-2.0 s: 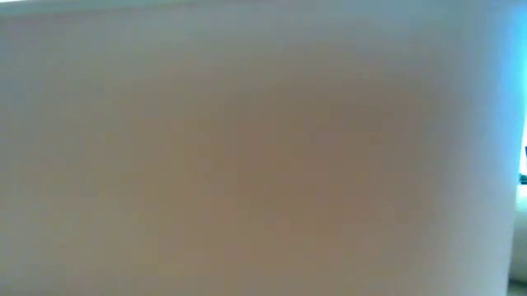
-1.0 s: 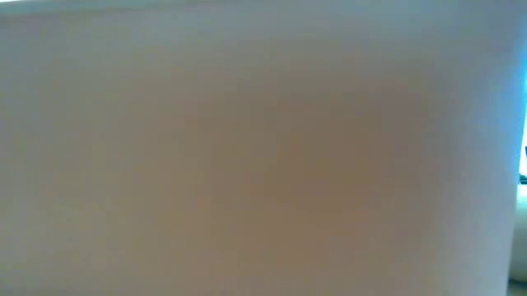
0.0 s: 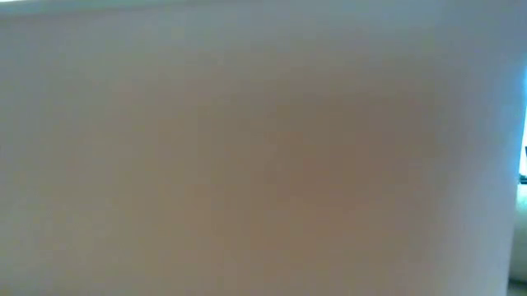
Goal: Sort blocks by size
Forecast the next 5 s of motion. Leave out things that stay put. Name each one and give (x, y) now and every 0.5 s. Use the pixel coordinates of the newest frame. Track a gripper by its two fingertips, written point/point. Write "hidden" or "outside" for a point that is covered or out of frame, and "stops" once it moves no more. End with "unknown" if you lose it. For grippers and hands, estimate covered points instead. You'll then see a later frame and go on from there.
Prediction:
pink plastic bin: (239, 156) (239, 156) (239, 157) (239, 157) (239, 157) (160, 168) (172, 172) (192, 174) stops
left gripper: outside outside outside outside outside (165, 144)/(156, 140) (201, 154)/(203, 150) (248, 112)/(253, 106) (200, 84)/(205, 80) (270, 70)/(275, 63) (315, 107)/(320, 101)
right gripper: outside outside outside outside outside (325, 92)/(319, 86) (326, 92)/(319, 86) (341, 95)/(334, 90) (377, 111)/(370, 108) (497, 140)/(473, 141) (525, 156)/(525, 144)

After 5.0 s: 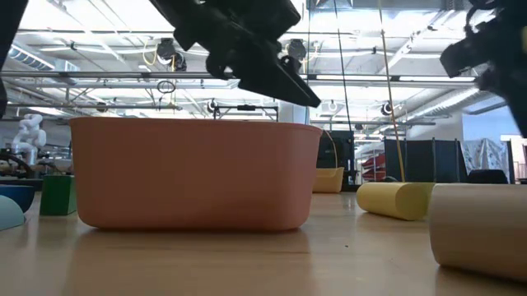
left gripper: (315, 107)/(320, 101) (300, 124)/(306, 119) (301, 122)/(308, 116) (303, 119)/(311, 113) (325, 95)/(330, 86) (339, 73)/(344, 61) (350, 52)/(356, 39) (355, 41)/(361, 29) (357, 36)/(361, 27) (342, 70)/(346, 62) (322, 113)/(327, 108)
right gripper: (525, 156)/(525, 144) outside outside outside (412, 74)/(405, 66) (383, 57)/(378, 48) (348, 35)/(344, 27) (333, 25)/(331, 17) (333, 23)/(331, 14) (348, 22)/(345, 13) (366, 22)/(362, 12)

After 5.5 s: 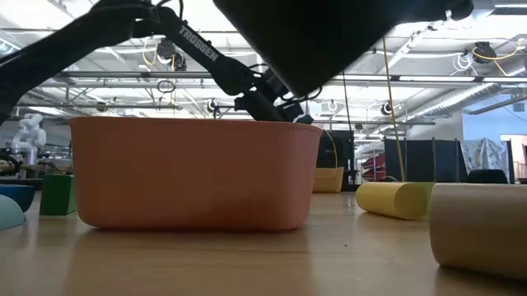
yellow cylinder block: (395, 201) (395, 201) (395, 201) (397, 201) (399, 201) (393, 188) (376, 156) (359, 125) (343, 103) (332, 92) (328, 88)
black square card: (309, 16) (279, 20) hidden hidden hidden hidden hidden hidden hidden hidden hidden
left gripper: (303, 156)/(308, 153) (301, 157)/(309, 153) (291, 146)/(302, 141) (287, 133)/(297, 127) (288, 125)/(295, 118) (292, 118)/(298, 109) (300, 111)/(304, 102) (307, 105)/(311, 95) (315, 95)/(318, 84) (318, 88)/(325, 75) (319, 86)/(328, 76)
right gripper: (384, 22)/(379, 12) (388, 28)/(373, 14) (388, 43)/(382, 25) (388, 90)/(386, 74) (387, 152)/(382, 142) (380, 179)/(374, 173) (364, 155)/(361, 148) (347, 131)/(347, 123) (331, 112)/(334, 105) (320, 101)/(323, 93) (316, 95)/(319, 88)

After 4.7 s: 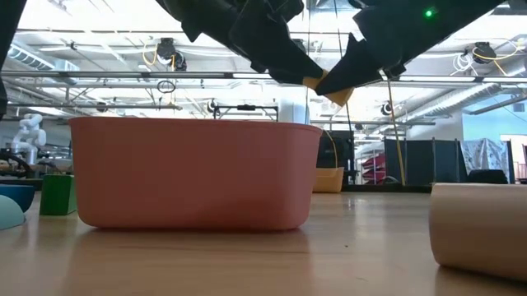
left gripper: (318, 86)/(328, 75) (319, 86)/(328, 76) (307, 111)/(315, 104) (294, 136)/(302, 131) (289, 147)/(296, 142) (288, 147)/(296, 142) (287, 145)/(296, 140) (284, 131)/(293, 126) (278, 101)/(286, 93) (249, 78)/(254, 63) (236, 98)/(240, 81)
right gripper: (316, 95)/(319, 88) (315, 95)/(319, 88) (334, 117)/(334, 110) (352, 138)/(350, 133) (361, 147)/(357, 142) (363, 149)/(358, 144) (364, 149)/(359, 144) (360, 147)/(355, 142) (343, 131)/(336, 124) (350, 159)/(342, 151) (475, 146)/(416, 158)

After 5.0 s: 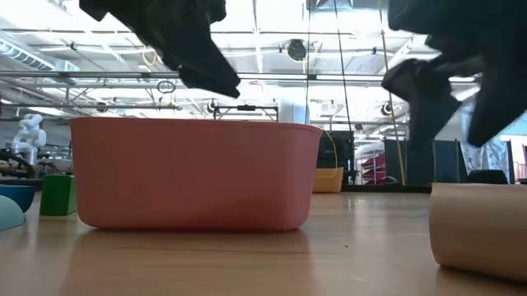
green rectangular block: hidden hidden hidden (415, 176) (359, 140) (328, 121) (318, 110) (314, 105) (308, 100) (303, 97) (297, 102)
left gripper: (236, 98)/(240, 81) (249, 95)/(253, 79) (261, 92)/(265, 76) (270, 90)/(276, 75) (269, 92)/(280, 79) (275, 98)/(288, 86) (281, 102)/(296, 89) (286, 100)/(302, 84) (290, 96)/(306, 79) (296, 103)/(308, 85) (295, 110)/(305, 95)
right gripper: (475, 146)/(416, 158) (461, 161)/(414, 164) (446, 176)/(413, 170) (418, 181)/(401, 167) (347, 150)/(352, 133) (321, 132)/(325, 117) (308, 122)/(316, 106) (303, 117)/(312, 101) (297, 111)/(307, 95) (293, 106)/(304, 90) (317, 96)/(310, 80)

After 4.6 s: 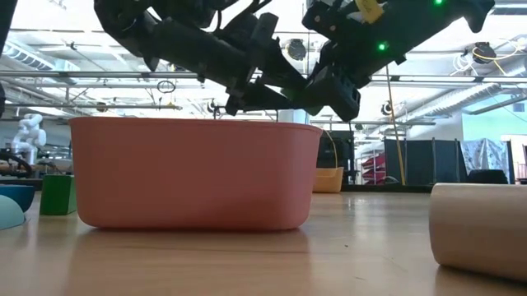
green rectangular block: (302, 96) (296, 104) (290, 110) hidden hidden hidden hidden hidden hidden hidden hidden
black square card: hidden hidden hidden hidden (251, 29) (237, 68) (262, 12) hidden hidden hidden hidden
left gripper: (297, 105)/(309, 86) (295, 111)/(304, 98) (293, 119)/(301, 110) (296, 140)/(305, 132) (301, 154)/(309, 146) (300, 156)/(310, 149) (297, 148)/(311, 139) (288, 109)/(299, 100) (252, 102)/(261, 91) (219, 89)/(222, 69) (192, 68)/(187, 37)
right gripper: (292, 105)/(304, 89) (323, 93)/(311, 78) (347, 80)/(319, 67) (333, 56)/(328, 51) (336, 73)/(331, 68) (341, 79)/(336, 74) (343, 85)/(338, 80) (341, 115)/(337, 110) (349, 143)/(343, 136) (379, 160)/(370, 151) (427, 202)/(405, 183)

